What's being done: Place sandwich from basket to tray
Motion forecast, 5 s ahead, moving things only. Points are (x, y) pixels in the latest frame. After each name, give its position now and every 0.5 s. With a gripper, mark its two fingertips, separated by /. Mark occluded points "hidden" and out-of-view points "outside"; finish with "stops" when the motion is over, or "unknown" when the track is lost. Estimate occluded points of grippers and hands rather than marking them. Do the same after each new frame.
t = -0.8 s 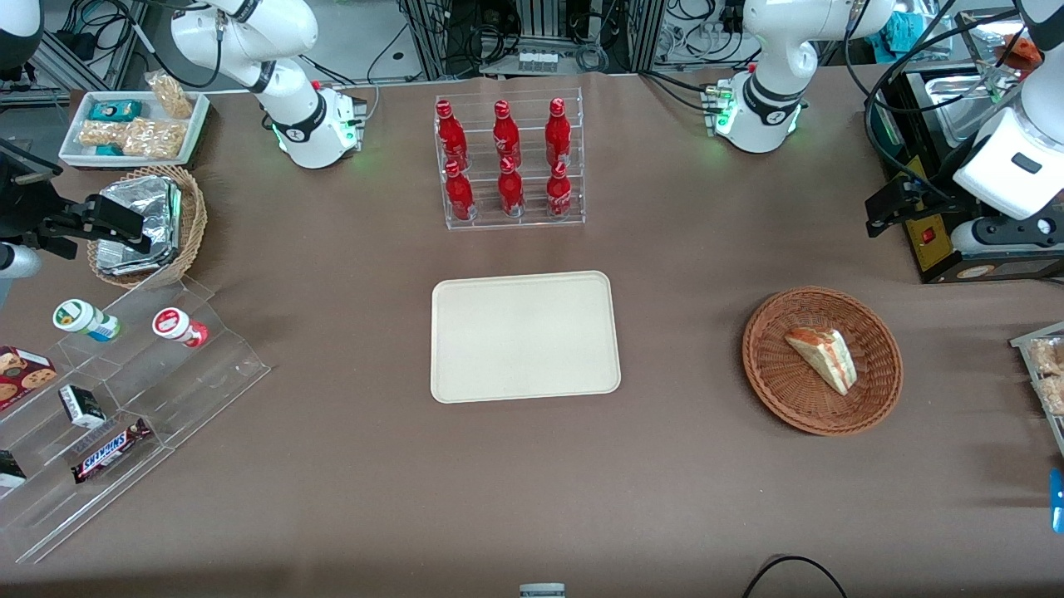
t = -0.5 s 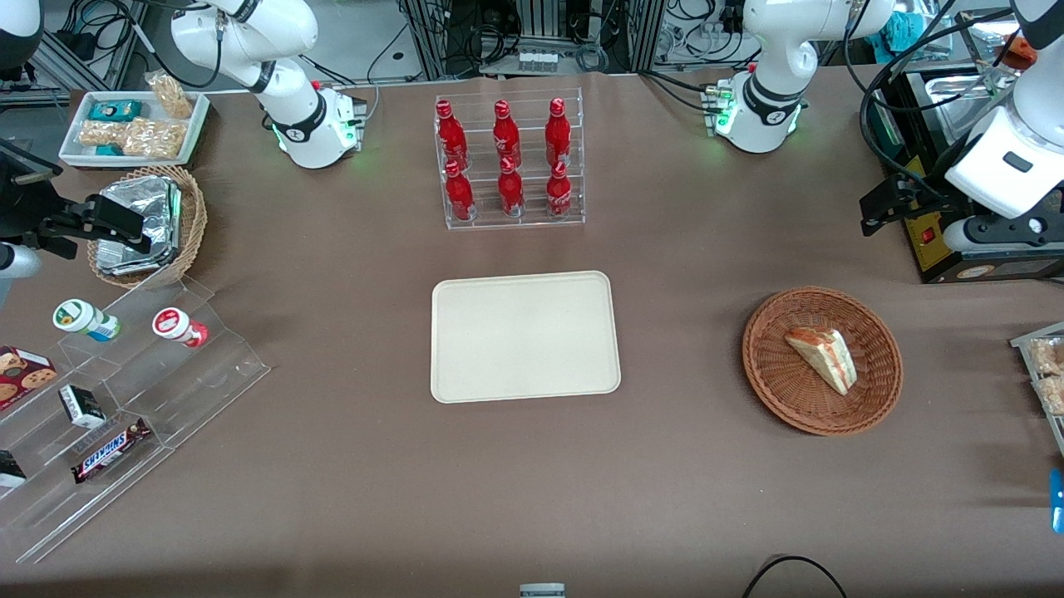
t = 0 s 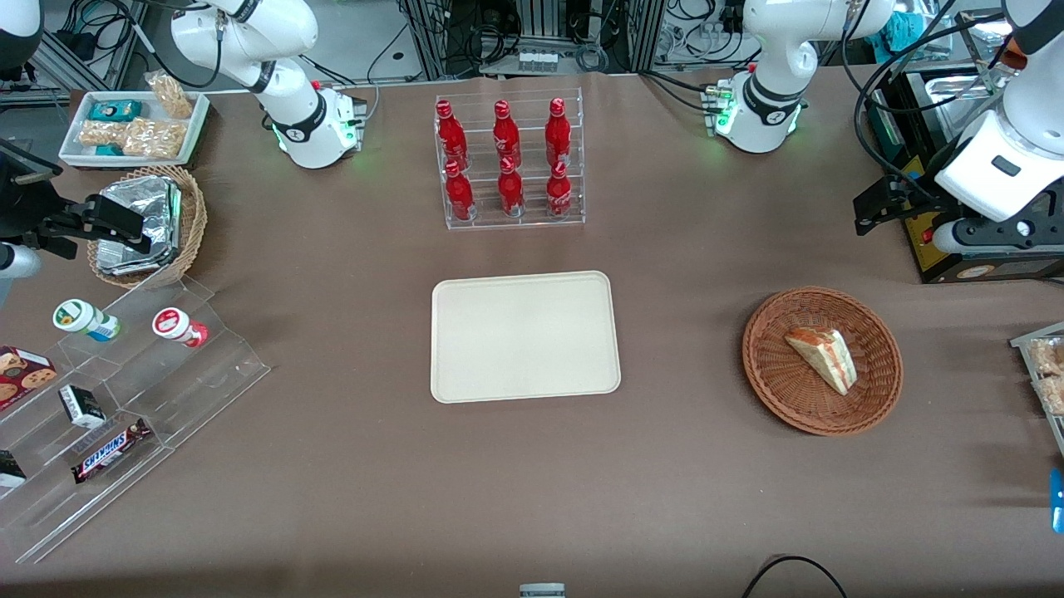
triangular sandwich: (825, 357) (825, 357) (825, 357) (825, 357) (825, 357) (825, 357) (784, 356) (722, 355) (661, 354) (573, 342) (525, 338)
gripper: (861, 229)/(931, 228) (855, 231)/(924, 230) (822, 274)/(881, 272) (818, 320)/(867, 312) (834, 346)/(869, 316) (823, 364)/(850, 331) (815, 350)/(832, 329) (816, 328)/(822, 323) (684, 317)/(691, 316) (557, 300)/(564, 299) (518, 305)/(525, 304)

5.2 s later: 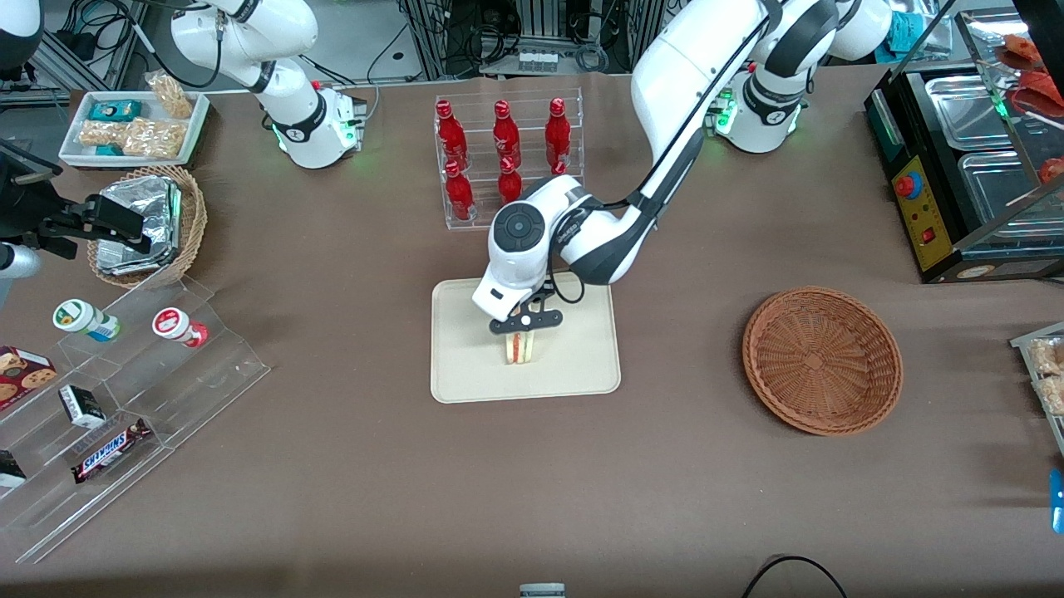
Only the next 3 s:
gripper: (516, 307)/(522, 306) (500, 312)/(529, 308) (513, 292)/(562, 282) (604, 311)/(654, 296) (718, 287)/(775, 281) (830, 253)/(894, 256) (918, 238)/(993, 239)

